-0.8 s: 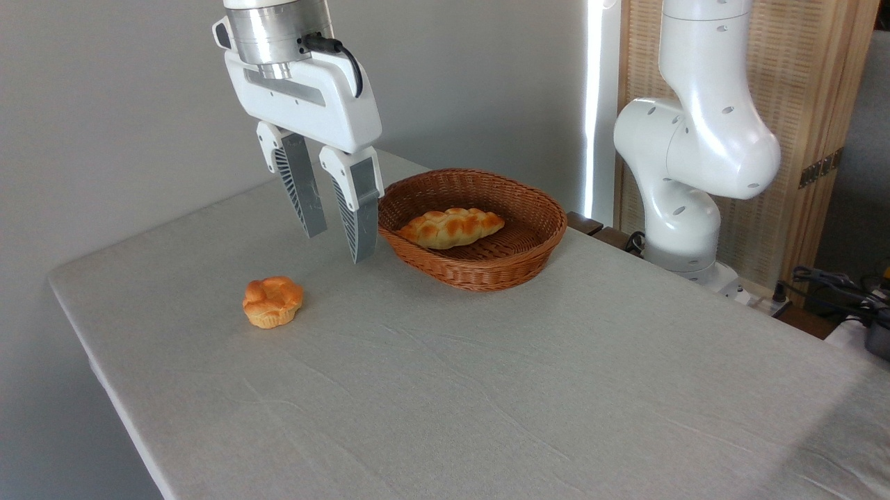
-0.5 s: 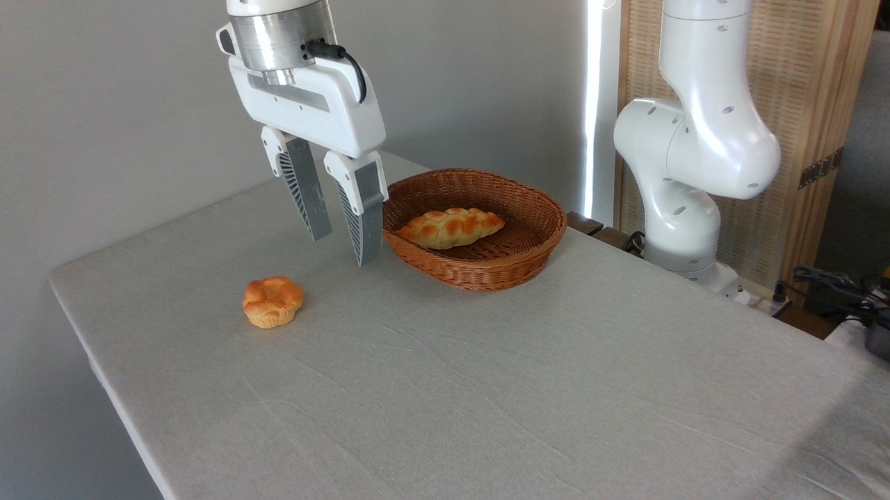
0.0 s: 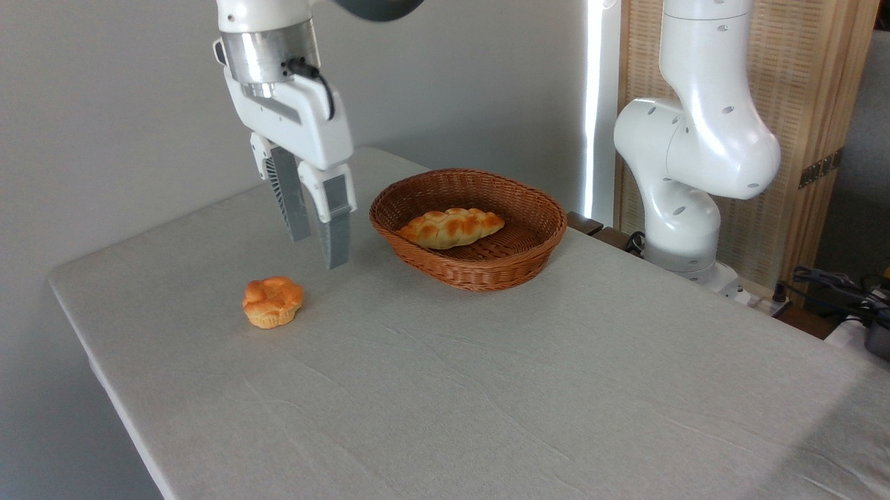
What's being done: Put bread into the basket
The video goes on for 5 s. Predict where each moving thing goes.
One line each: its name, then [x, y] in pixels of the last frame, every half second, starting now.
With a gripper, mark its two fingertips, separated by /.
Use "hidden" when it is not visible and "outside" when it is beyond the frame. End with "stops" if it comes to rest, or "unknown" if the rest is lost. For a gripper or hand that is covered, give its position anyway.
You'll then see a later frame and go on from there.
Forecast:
round orange bread bun: [273, 301] [273, 301] [273, 301] [273, 303] [295, 259] [344, 213] [475, 181] [497, 228] [495, 237] [498, 249] [498, 249]
white gripper with gray fingers: [300, 239]/[337, 267] [274, 258]/[293, 292] [272, 273]/[287, 303] [273, 292]/[281, 308] [293, 247]/[305, 260] [340, 201]/[354, 211] [471, 174]/[480, 182] [493, 222]/[501, 231] [487, 222]/[496, 235] [440, 192]/[456, 216] [361, 207]/[391, 240]

